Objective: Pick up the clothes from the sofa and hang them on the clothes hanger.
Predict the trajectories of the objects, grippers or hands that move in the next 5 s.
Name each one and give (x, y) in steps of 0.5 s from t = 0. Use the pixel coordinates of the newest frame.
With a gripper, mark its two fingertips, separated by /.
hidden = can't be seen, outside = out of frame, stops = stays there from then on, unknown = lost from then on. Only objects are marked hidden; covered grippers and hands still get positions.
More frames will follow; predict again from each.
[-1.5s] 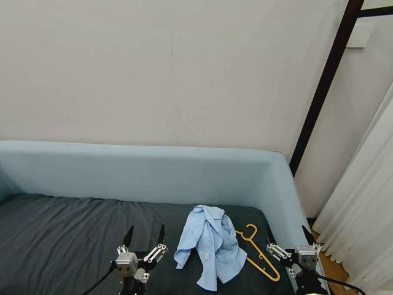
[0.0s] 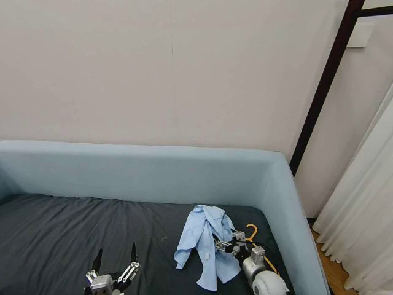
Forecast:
light blue shirt: (210, 244) (209, 244) (208, 243) (210, 240) (214, 227) (212, 209) (208, 192) (207, 173) (210, 156) (212, 155) (209, 150)
robot's left gripper: (102, 251)/(132, 245) (101, 253)/(132, 246) (103, 252)/(134, 246) (105, 251)/(135, 245) (103, 250)/(133, 244) (99, 250)/(129, 243) (96, 250)/(126, 243) (92, 251)/(123, 244) (89, 251)/(121, 243) (86, 250)/(118, 243) (83, 251)/(115, 243)
robot's right gripper: (233, 230)/(216, 233) (227, 235)/(213, 239) (220, 234)/(216, 235) (219, 227)/(219, 227) (217, 173)/(217, 173) (218, 133)/(218, 133) (218, 110)/(218, 110) (219, 81)/(219, 81) (218, 49)/(218, 49) (221, 51)/(221, 51) (220, 46)/(220, 46)

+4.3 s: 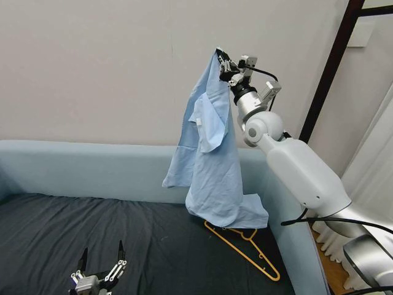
light blue shirt: (213, 154) (210, 154) (208, 163) (212, 231) (216, 237) (216, 237) (217, 237) (217, 237) stops
robot's left gripper: (87, 250)/(119, 243) (85, 251)/(117, 243) (85, 252)/(117, 244) (95, 250)/(126, 243) (94, 251)/(124, 244) (94, 252)/(124, 245) (97, 254)/(127, 248) (88, 257)/(119, 249) (90, 257)/(122, 250) stops
robot's right gripper: (219, 49)/(219, 49) (220, 51)/(220, 51) (212, 84)/(212, 84) (231, 225)/(231, 225) (246, 265)/(245, 266) (245, 248)/(234, 259) (238, 216)/(222, 225) (233, 216)/(218, 220) (233, 221)/(225, 223) (229, 222)/(229, 222) (223, 197)/(223, 198)

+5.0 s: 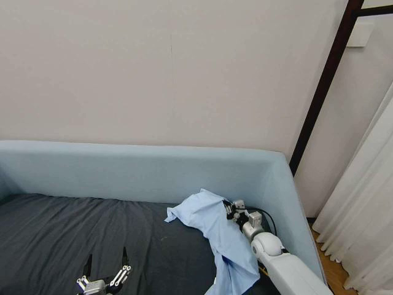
light blue shirt: (220, 237) (211, 205) (212, 181) (194, 214) (190, 241) (190, 241) (190, 241) (190, 241) (190, 241) (193, 233) (198, 219)
robot's left gripper: (92, 257)/(123, 249) (89, 255)/(120, 247) (81, 255)/(113, 246) (82, 255)/(113, 246) (86, 255)/(117, 247) (86, 255)/(117, 247) (85, 257)/(117, 249) (82, 257)/(113, 249) (86, 257)/(117, 249) stops
robot's right gripper: (223, 197)/(223, 198) (218, 147)/(218, 147) (218, 104)/(218, 104) (186, 233)/(185, 233) (192, 273)/(188, 278) (213, 230)/(202, 241) (241, 219)/(224, 225) (243, 221)/(227, 227) (240, 223)/(232, 226) (239, 222)/(239, 222) (234, 185)/(234, 185)

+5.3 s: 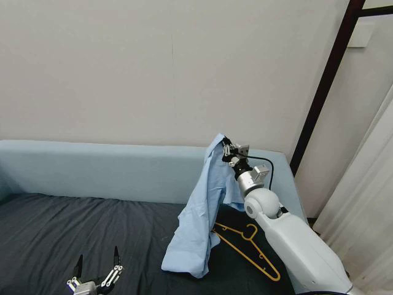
light blue shirt: (201, 211) (198, 188) (206, 157) (197, 209) (190, 250) stops
robot's left gripper: (84, 257)/(116, 249) (80, 256)/(113, 247) (75, 257)/(108, 247) (79, 258)/(111, 248) (79, 259)/(112, 250) (66, 263)/(99, 254) (65, 260)/(96, 251) (64, 259)/(96, 250) (60, 259)/(92, 249) stops
robot's right gripper: (226, 144)/(226, 144) (220, 111)/(220, 111) (204, 60)/(204, 60) (186, 184)/(186, 184) (206, 274)/(206, 274) (216, 261)/(211, 270) (235, 245)/(226, 266) (229, 244)/(222, 270) (190, 259)/(188, 287) (190, 276)/(192, 290) (194, 281)/(196, 291)

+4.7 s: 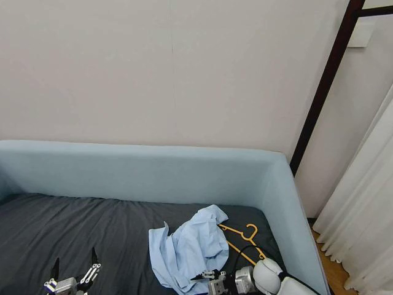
light blue shirt: (189, 251) (189, 251) (189, 250) (189, 238) (188, 197) (181, 166) (183, 165) (185, 199) (184, 212) (182, 213) (174, 206)
robot's left gripper: (59, 260)/(91, 250) (61, 261)/(93, 251) (62, 262)/(94, 252) (72, 257)/(102, 248) (78, 248)/(107, 237) (73, 247)/(102, 234) (77, 240)/(105, 227) (88, 226)/(115, 218) (124, 220)/(145, 222) (140, 214)/(159, 218) (143, 213)/(153, 215)
robot's right gripper: (194, 280)/(196, 294) (196, 285)/(197, 289) (186, 279)/(186, 279) (187, 188)/(187, 188) (179, 122)/(179, 122) (178, 64)/(178, 64) (169, 36)/(169, 36) (179, 112)/(179, 112) (175, 120)/(175, 120) (162, 121)/(162, 121) (160, 121)/(160, 121)

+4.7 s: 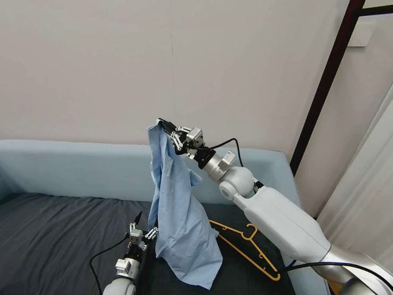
light blue shirt: (181, 213) (169, 201) (156, 190) (147, 185) (152, 203) (156, 221) stops
robot's left gripper: (142, 213)/(157, 216) (145, 214)/(150, 215) (118, 177)/(118, 177) (86, 111)/(86, 111) (124, 190)/(124, 190) (117, 215)/(125, 215) (101, 227)/(125, 228) (136, 221)/(162, 229) (153, 233)/(176, 238) (143, 235)/(159, 236) (149, 231)/(153, 231)
robot's right gripper: (161, 121)/(161, 121) (160, 120)/(159, 121) (187, 115)/(187, 115) (216, 83)/(216, 83) (201, 132)/(200, 132) (186, 148)/(186, 149) (189, 133)/(189, 133) (191, 129)/(191, 129) (192, 128)/(192, 128) (193, 128)/(193, 128) (199, 124)/(199, 124)

